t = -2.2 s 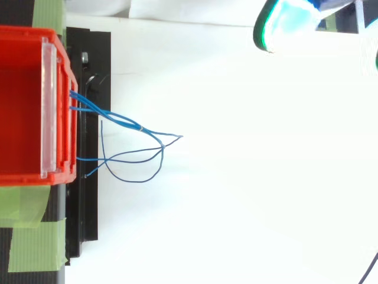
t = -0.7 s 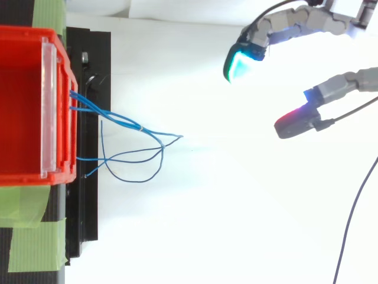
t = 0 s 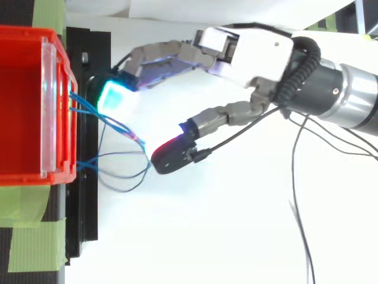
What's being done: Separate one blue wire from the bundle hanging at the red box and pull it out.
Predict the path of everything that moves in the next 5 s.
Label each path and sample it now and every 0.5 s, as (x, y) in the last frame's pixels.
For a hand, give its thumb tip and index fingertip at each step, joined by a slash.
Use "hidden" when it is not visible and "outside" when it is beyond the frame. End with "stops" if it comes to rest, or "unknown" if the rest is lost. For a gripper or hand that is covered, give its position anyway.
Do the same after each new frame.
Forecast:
blue wire: (120, 141) (124, 149) (130, 145) (131, 142) (133, 137) (135, 133) (135, 134) (136, 135) (136, 138) (135, 139) (135, 136)
blue wire: (117, 144) (118, 144) (121, 141) (122, 140) stops
blue wire: (118, 149) (115, 155) (120, 150) (122, 149) (124, 144) (126, 141) (125, 142) (125, 144) stops
robot hand: (152, 162)/(103, 117) (143, 181)/(97, 140) (140, 189)/(95, 154) (142, 183)/(98, 149) (150, 168)/(104, 133) (155, 159)/(110, 123) (156, 171)/(114, 137) (155, 177)/(116, 145) (153, 173)/(114, 145) (148, 166)/(115, 146) (143, 157)/(117, 147)

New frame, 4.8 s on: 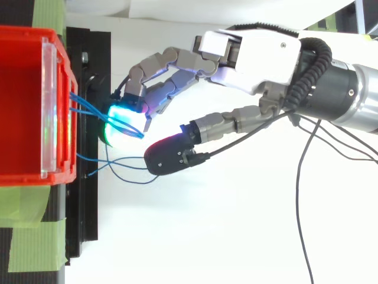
blue wire: (135, 138) (136, 133) (145, 130) (154, 127) (164, 130) (170, 131) (172, 129) (174, 127) stops
blue wire: (123, 138) (123, 137) (130, 135) (139, 134) (156, 136) (165, 135) (167, 134) (168, 134) (169, 135) (170, 132) (171, 128)
blue wire: (128, 146) (126, 145) (137, 142) (150, 140) (171, 142) (177, 137) (174, 134) (175, 135) (175, 136) (176, 134) (178, 131)
robot hand: (144, 159)/(117, 147) (142, 155)/(117, 147) (152, 150)/(126, 143) (160, 147)/(135, 141) (164, 153)/(141, 151) (166, 155)/(145, 155) (171, 154)/(149, 154) (178, 154)/(155, 151) (184, 154)/(160, 148) (186, 154)/(162, 148) (187, 154)/(162, 149)

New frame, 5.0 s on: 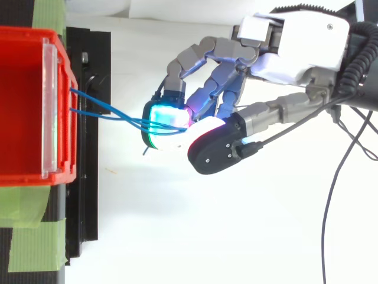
blue wire: (176, 127) (175, 125) (176, 122) (178, 119) (178, 116) (178, 114) (179, 114) (180, 114) (179, 116) stops
blue wire: (171, 128) (170, 126) (171, 126) (172, 124) (172, 119) (172, 117) (172, 120) (171, 127) (171, 127) (172, 122) (173, 122)
blue wire: (178, 131) (177, 130) (177, 130) (178, 129) (179, 125) (182, 124) (181, 127) (177, 132) (177, 133) (178, 130) (178, 128)
robot hand: (187, 154)/(162, 149) (184, 146)/(163, 147) (185, 149)/(164, 145) (190, 156)/(165, 141) (197, 159)/(166, 136) (191, 136)/(168, 134) (188, 133)/(168, 134) (193, 152)/(168, 135) (196, 159)/(167, 135) (198, 153)/(166, 136) (190, 134)/(167, 137)

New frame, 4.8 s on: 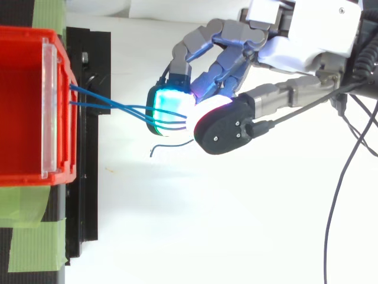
blue wire: (173, 122) (172, 122) (171, 126) (171, 126) (171, 123) (171, 124) (171, 125) (171, 127) (165, 135) stops
blue wire: (179, 128) (178, 128) (177, 131) (177, 132) (178, 130) (179, 131) (178, 132) (177, 134) (171, 141) (172, 141) (180, 141)
robot hand: (192, 133)/(168, 136) (187, 136)/(167, 137) (192, 152)/(166, 138) (196, 159)/(165, 137) (193, 146)/(165, 137) (187, 133)/(165, 137) (185, 136)/(165, 137) (185, 138)/(165, 137) (197, 163)/(165, 136) (190, 146)/(165, 136) (188, 140)/(166, 137)

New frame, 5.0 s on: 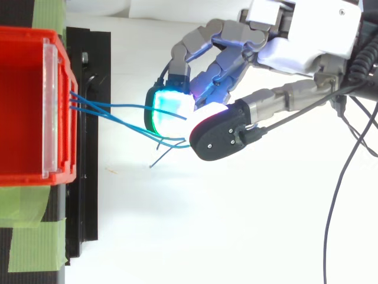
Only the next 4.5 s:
blue wire: (178, 120) (178, 121) (180, 116) (182, 112) (183, 110) (188, 116) (198, 133) (207, 141) (207, 139) (204, 137)
blue wire: (167, 136) (167, 137) (158, 141) (136, 146) (126, 140) (127, 132) (127, 129) (127, 141) (127, 140) (127, 135)
blue wire: (180, 141) (180, 143) (170, 149) (142, 152) (118, 157) (120, 155) (126, 141) (117, 142) stops
robot hand: (188, 140)/(166, 137) (185, 135)/(168, 138) (188, 134)/(169, 136) (199, 132)/(178, 133) (207, 131)/(186, 132) (213, 136)/(199, 136) (227, 156)/(218, 153) (257, 163)/(247, 160) (262, 162)/(252, 158) (261, 160)/(250, 156)

